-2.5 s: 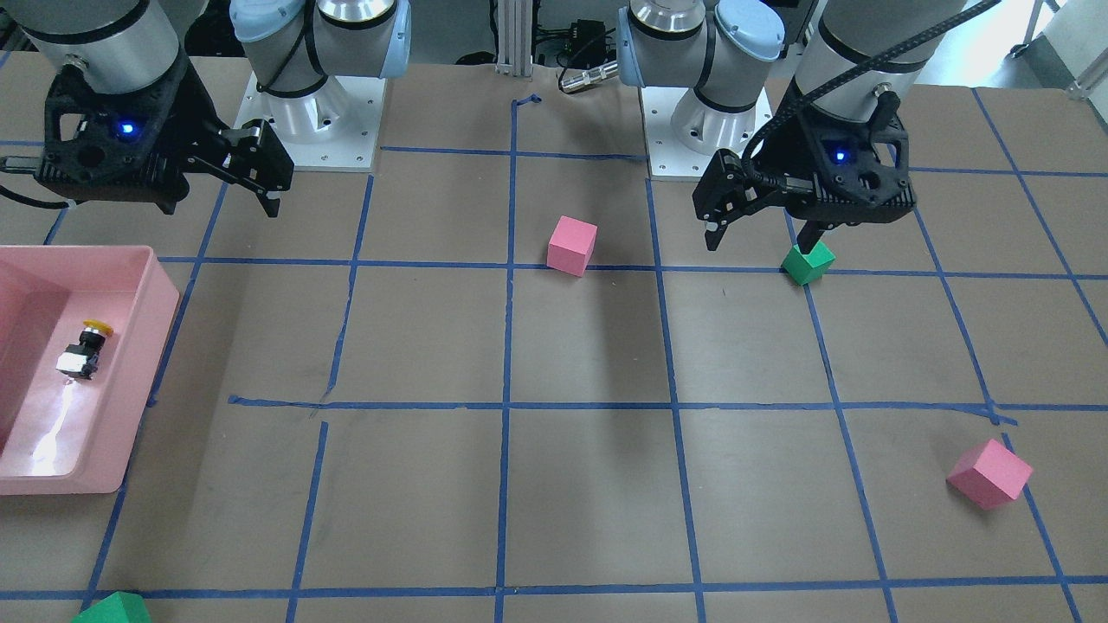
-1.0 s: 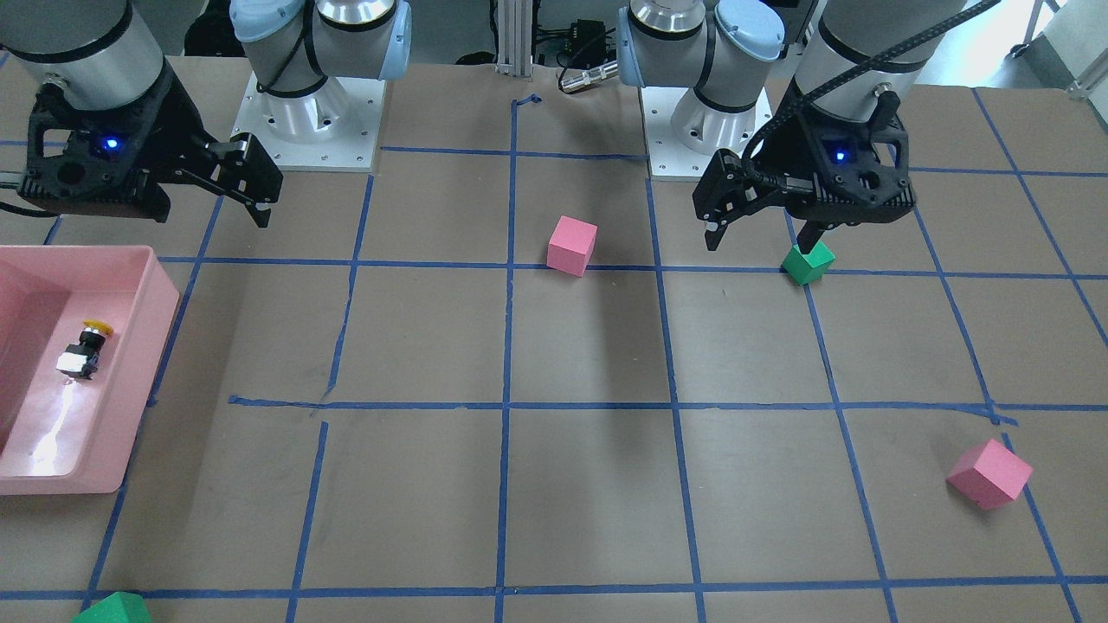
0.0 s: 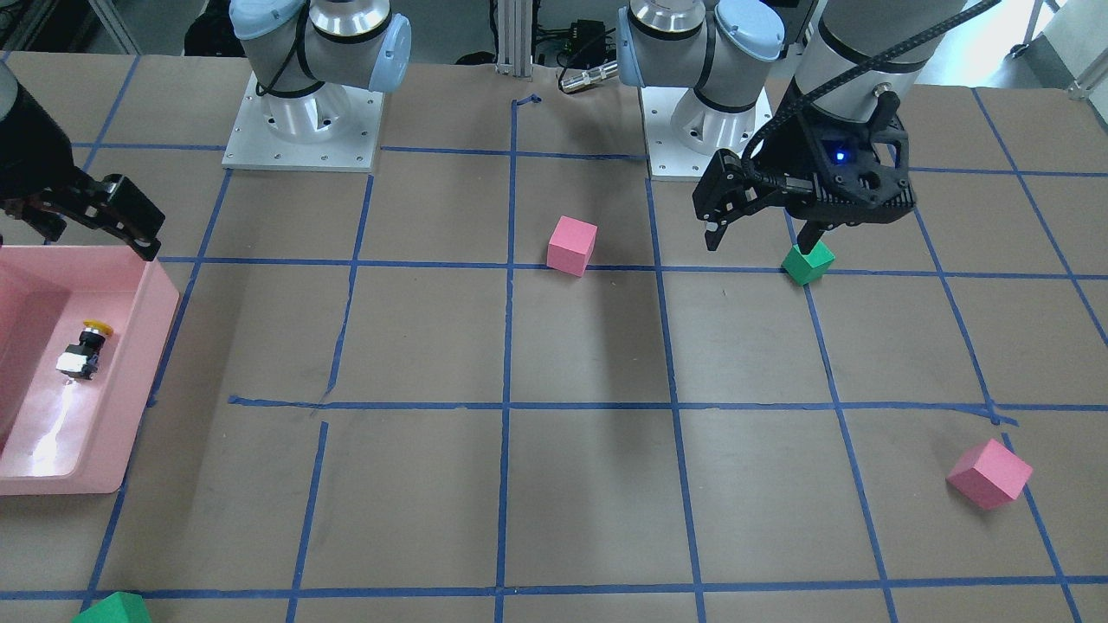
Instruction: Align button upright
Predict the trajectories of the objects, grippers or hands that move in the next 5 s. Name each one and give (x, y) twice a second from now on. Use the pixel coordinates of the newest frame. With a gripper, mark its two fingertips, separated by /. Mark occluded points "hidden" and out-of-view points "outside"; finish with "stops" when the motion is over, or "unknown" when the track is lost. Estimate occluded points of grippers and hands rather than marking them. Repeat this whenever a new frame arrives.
yellow-capped black push button: (83, 351) (83, 351) (83, 351) (83, 351) (83, 351) (85, 351) (91, 350) (96, 350) (70, 347) (43, 345) (16, 343)
robot's right gripper: (122, 276)/(33, 254) (64, 339)/outside (57, 358)/outside (66, 364)/(8, 339) (84, 372)/(32, 345) (95, 381)/(45, 354) (106, 382)/(57, 356) (101, 376)/(78, 364) (78, 376)/(55, 364) (26, 363)/(2, 349) outside

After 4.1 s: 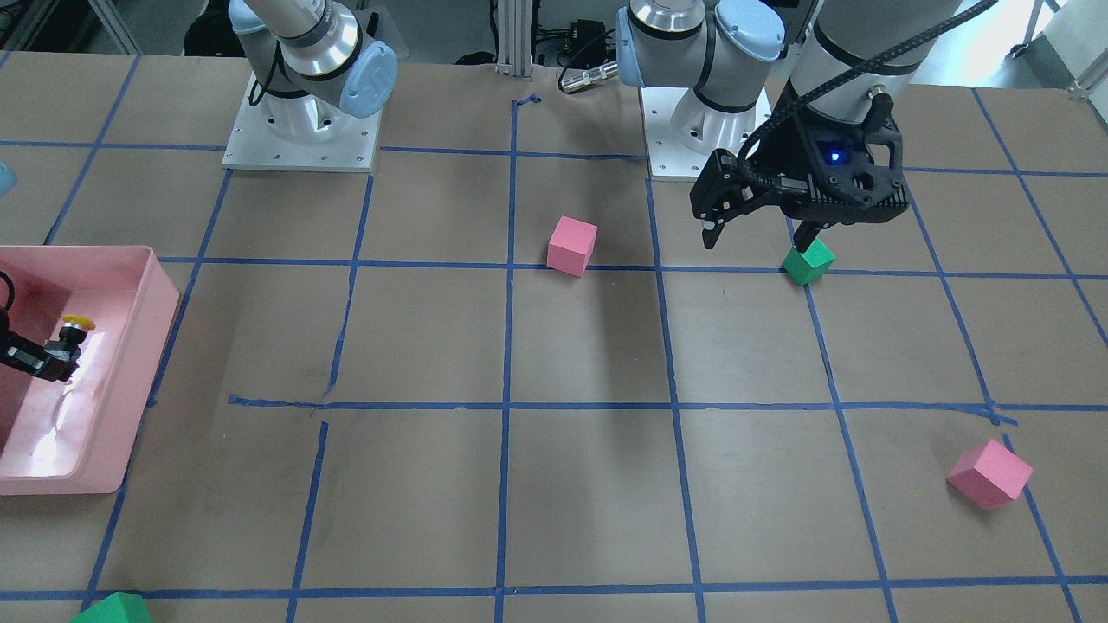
yellow-capped black push button: (64, 346) (37, 344) (22, 345) (147, 375) (272, 405) (393, 434) (466, 456) hidden hidden hidden hidden
robot's right gripper: (69, 375)/(45, 362) (16, 361)/outside (11, 377)/outside (132, 414)/(101, 403) (284, 448)/(252, 438) (412, 473)/(382, 464) (468, 486)/(440, 475) (511, 496)/(483, 486) (537, 489)/(509, 480) (547, 480)/(518, 475) (540, 473)/(512, 468)

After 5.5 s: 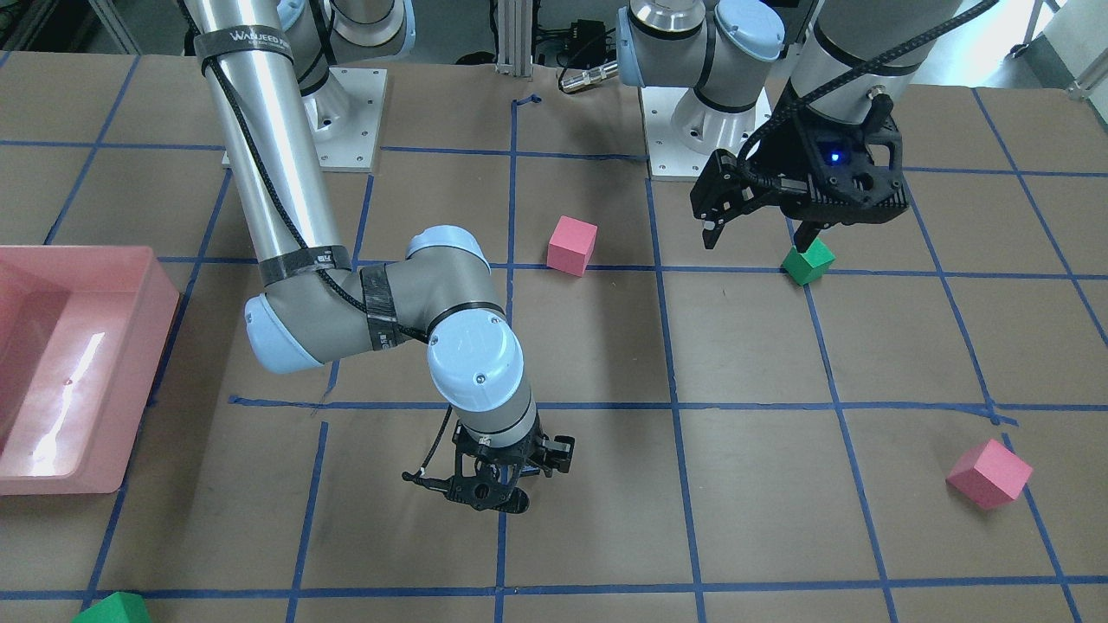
robot's left gripper: (794, 246)/(711, 244) (788, 248)/(705, 246) (723, 310)/(645, 306) (635, 351)/(566, 343) (587, 385)/(521, 375) (565, 394)/(503, 392) (547, 407)/(489, 408) (539, 418)/(487, 419) (533, 429)/(482, 428) (535, 435)/(487, 434) (530, 438)/(503, 437)
robot's right gripper: (552, 468)/(499, 458) (540, 448)/(467, 450) (417, 390)/(338, 396) (288, 314)/(204, 315) (265, 298)/(180, 299) (246, 292)/(157, 291) (264, 261)/(177, 261) (289, 252)/(203, 253) stops

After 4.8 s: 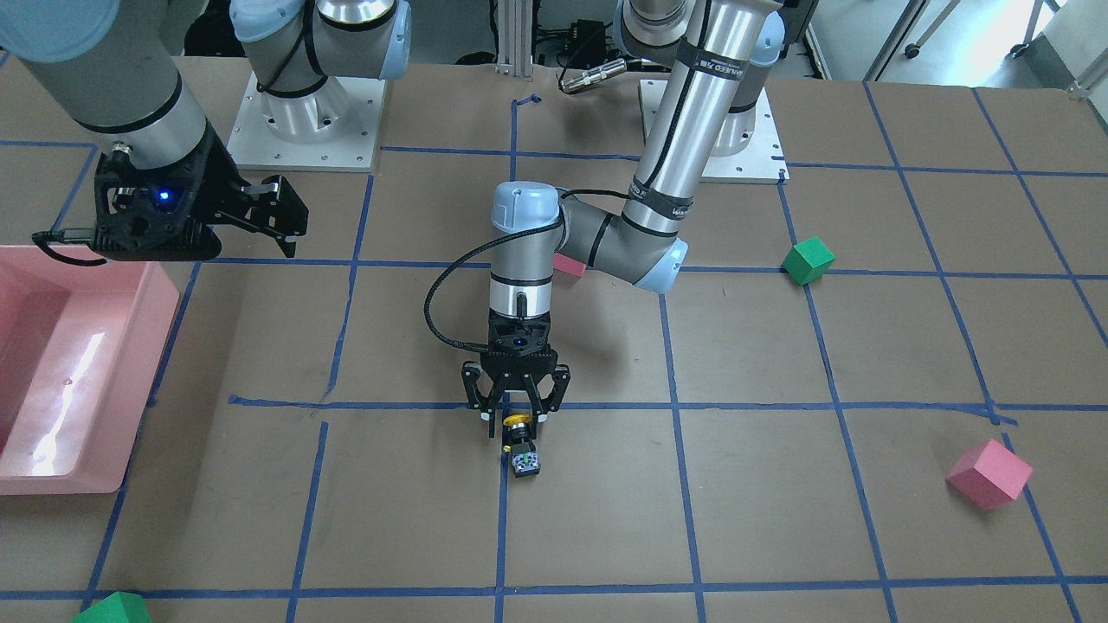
yellow-capped black push button: (521, 447) (517, 435) (513, 424) (511, 412) (512, 398) (511, 393) (508, 405) (505, 404) (507, 402) stops
robot's left gripper: (532, 438)/(497, 437) (529, 437)/(501, 436) (530, 422)/(502, 421) (519, 389)/(490, 391) (501, 364)/(476, 374) (514, 387)/(492, 400) (514, 395)/(493, 410) (512, 389)/(491, 403) (511, 390)/(490, 404) (518, 393)/(498, 407) (525, 388)/(494, 408)

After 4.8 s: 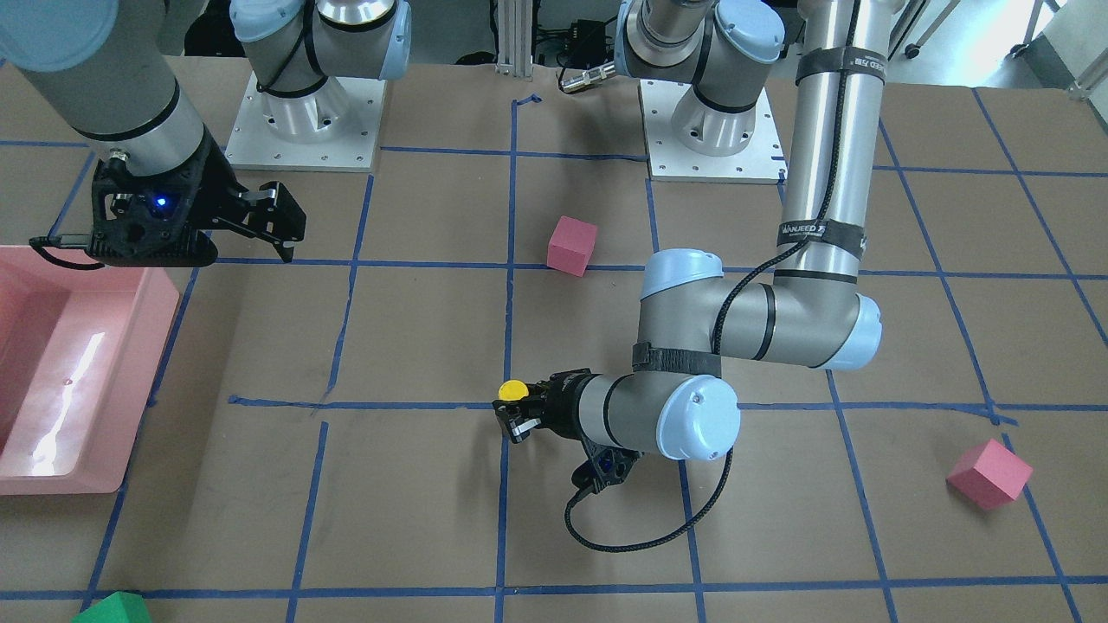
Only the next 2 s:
robot's left gripper: (519, 392)/(498, 406) (543, 385)/(493, 414) (603, 359)/(537, 370) (710, 276)/(629, 268) (811, 264)/(728, 254)

